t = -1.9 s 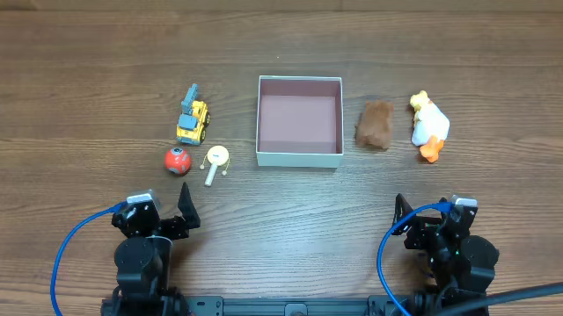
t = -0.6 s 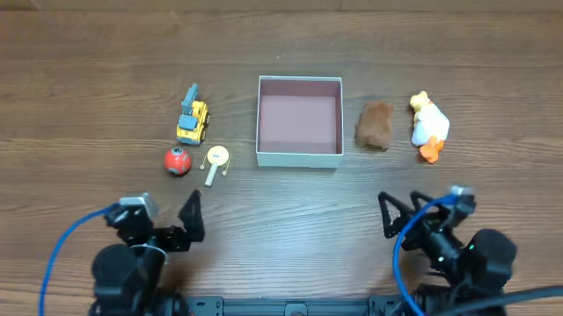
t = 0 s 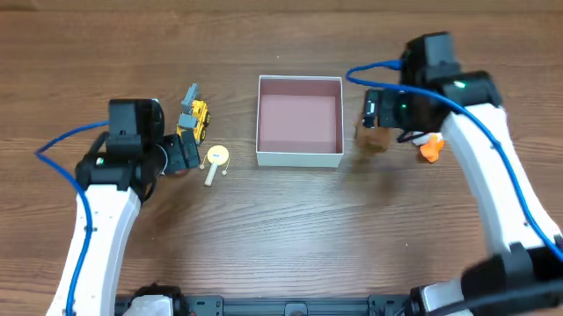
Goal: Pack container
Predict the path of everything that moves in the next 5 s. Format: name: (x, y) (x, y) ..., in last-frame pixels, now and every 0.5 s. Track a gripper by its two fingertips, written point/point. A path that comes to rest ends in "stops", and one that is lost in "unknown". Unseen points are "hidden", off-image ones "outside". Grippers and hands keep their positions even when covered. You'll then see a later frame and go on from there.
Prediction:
brown plush animal: (376, 125) (376, 125) (321, 110) (287, 106) (284, 115) (281, 125) stops
white plush duck: (429, 126) (429, 126) (429, 126) (429, 126) (429, 126) (429, 126) (406, 110) (375, 96) (327, 120) (319, 125) (320, 126)
robot's left gripper: (145, 157)/(190, 146) (151, 169)/(195, 159) (151, 169)/(195, 159) (151, 169)/(195, 159) (151, 169)/(195, 159) (151, 169)/(195, 159) (151, 169)/(195, 159) (151, 169)/(195, 159) (151, 169)/(195, 159) (144, 167)/(189, 162) (148, 111)/(195, 108)
robot's right gripper: (369, 120)/(414, 120) (367, 124)/(402, 130) (377, 93)/(382, 94) (285, 120)/(291, 120) (272, 118)/(304, 111) (424, 86)/(463, 99) (428, 130)/(438, 134) (372, 98)/(374, 99) (318, 118)/(337, 122) (342, 78)/(394, 84) (391, 89)/(440, 105)

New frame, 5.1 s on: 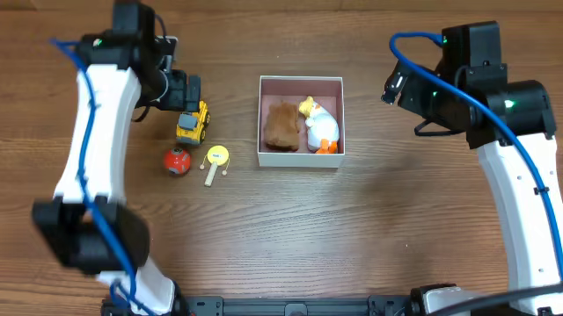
brown plush animal: (282, 126) (282, 126) (282, 126) (282, 126) (282, 126) hidden (279, 120) stops
yellow toy excavator truck: (193, 117) (193, 117) (192, 114) (262, 112) (302, 126) (304, 139) stops
robot's left gripper: (151, 101)/(196, 101) (172, 126)/(205, 129) (179, 122)/(200, 124) (196, 83)/(219, 85) (289, 114)/(296, 135) (281, 98)/(300, 137) (34, 88)/(103, 81) (124, 142)/(167, 133) (127, 140)/(167, 133) (143, 134)/(182, 130) (153, 158)/(191, 158)
robot's right gripper: (391, 91)/(440, 107) (392, 95)/(441, 111) (392, 98)/(442, 114) (394, 101)/(442, 117) (463, 92)/(501, 127) (458, 95)/(496, 129) (408, 98)/(452, 115) (339, 118)/(363, 116) (295, 149)/(295, 149) (347, 83)/(394, 78) (438, 85)/(486, 109)

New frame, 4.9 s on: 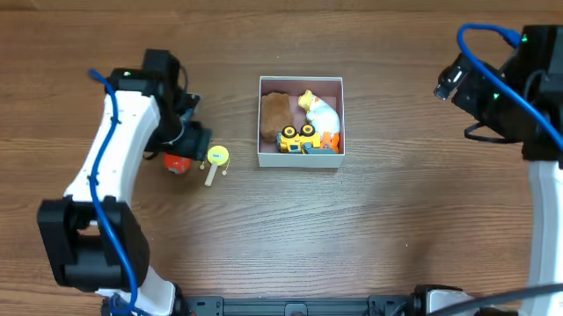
red toy ball: (178, 161) (176, 149) hidden hidden (296, 105) (296, 105) (296, 105) hidden (296, 108) stops
yellow rattle drum: (216, 163) (216, 163) hidden hidden (216, 163) (216, 163) (212, 140) (270, 126) (304, 133) stops
robot's left gripper: (165, 151)/(202, 155) (172, 169)/(185, 169) (239, 108)/(254, 113) (292, 93)/(310, 101) (232, 89)/(278, 104) (196, 167)/(220, 171) (209, 176)/(210, 177) (287, 112)/(289, 113) (271, 106)/(308, 131) (90, 102)/(170, 102) (93, 101)/(172, 101)
robot's right gripper: (443, 84)/(492, 109) (436, 85)/(483, 110) (436, 90)/(481, 114) (436, 90)/(481, 114) (435, 94)/(481, 117) (434, 93)/(482, 118) (434, 93)/(482, 117) (434, 94)/(482, 118) (434, 94)/(482, 117) (462, 142)/(529, 141) (457, 163)/(522, 167)

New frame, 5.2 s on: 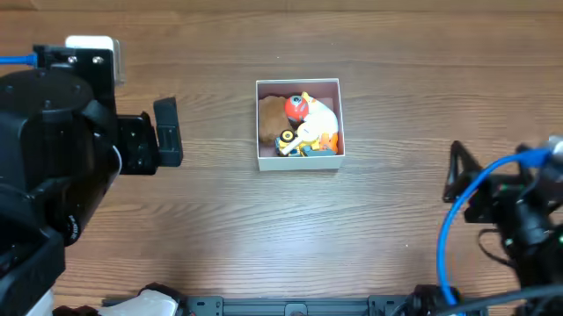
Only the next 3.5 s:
robot's left gripper: (93, 101)/(172, 100) (93, 100)/(172, 99) (93, 100)/(172, 99) (48, 95)/(120, 74) (126, 187)/(170, 171) (129, 194)/(171, 178) (129, 194)/(171, 178) unknown
robot's right gripper: (456, 147)/(521, 149) (404, 193)/(450, 194) (400, 195)/(445, 196) stops

